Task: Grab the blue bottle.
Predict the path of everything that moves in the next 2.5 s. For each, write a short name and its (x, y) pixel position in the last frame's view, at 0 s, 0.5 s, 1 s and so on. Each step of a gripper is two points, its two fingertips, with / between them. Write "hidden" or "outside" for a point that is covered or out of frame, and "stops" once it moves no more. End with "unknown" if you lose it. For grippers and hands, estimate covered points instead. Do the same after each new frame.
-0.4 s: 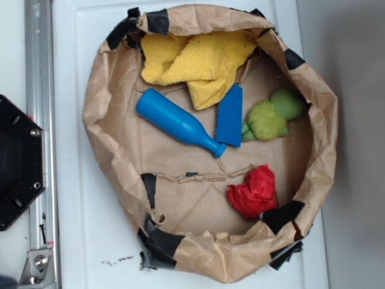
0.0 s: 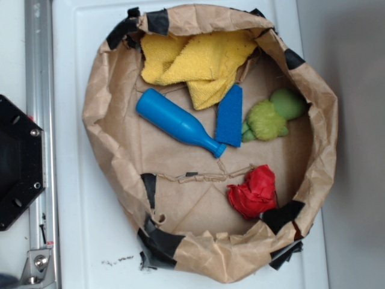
blue plastic bottle: (177, 122) (177, 122) (178, 122) (187, 120) (200, 117) (211, 114)
black robot gripper: outside outside (168, 138)/(185, 96) (180, 133)/(197, 103) (191, 133)/(209, 98) (201, 132)/(218, 94)

